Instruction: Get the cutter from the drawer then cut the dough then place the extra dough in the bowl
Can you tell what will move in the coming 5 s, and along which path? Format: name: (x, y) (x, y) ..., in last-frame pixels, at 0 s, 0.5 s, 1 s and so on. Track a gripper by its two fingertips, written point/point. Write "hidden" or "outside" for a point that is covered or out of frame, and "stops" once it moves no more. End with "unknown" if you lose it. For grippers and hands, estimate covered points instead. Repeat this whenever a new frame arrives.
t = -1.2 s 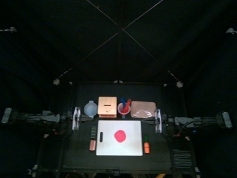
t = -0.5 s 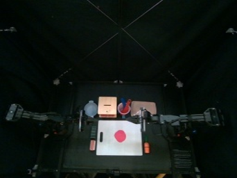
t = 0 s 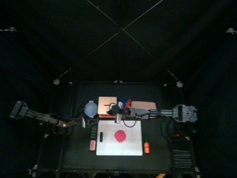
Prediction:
wooden drawer with red front: (107, 111) (107, 111) (107, 111) (107, 111) (107, 111) (107, 111) (107, 111) (107, 111) (107, 112) (107, 115) (107, 117)
left gripper: (99, 121)/(99, 120) (102, 121)/(101, 120) (105, 121)/(104, 120) (106, 121)/(104, 119) (108, 120)/(104, 118) (109, 119)/(104, 116) (111, 118)/(106, 115) (109, 117)/(107, 116) (108, 119)/(107, 118) (109, 122)/(108, 122) (110, 124)/(108, 124)

